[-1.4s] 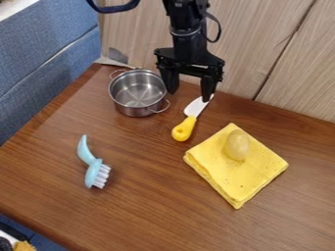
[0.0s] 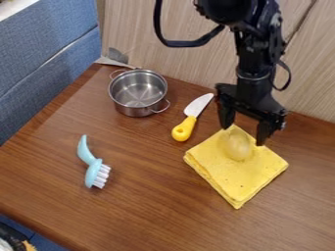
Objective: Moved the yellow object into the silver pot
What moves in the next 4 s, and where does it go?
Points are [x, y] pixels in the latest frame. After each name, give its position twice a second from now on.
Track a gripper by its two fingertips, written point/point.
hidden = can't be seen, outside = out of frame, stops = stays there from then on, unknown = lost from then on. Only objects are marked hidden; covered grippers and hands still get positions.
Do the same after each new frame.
yellow egg-shaped object: [237, 145] [230, 145] [224, 143] [205, 119] [175, 82] [158, 89] [140, 96] [142, 96] [148, 97]
black robot gripper: [225, 128]/[260, 145] [220, 134]/[247, 149] [215, 135]/[239, 150] [196, 112]/[219, 124] [166, 77]/[188, 86] [148, 84]/[171, 93] [129, 92]/[154, 100] [128, 92]/[157, 101] [142, 71]/[174, 82]

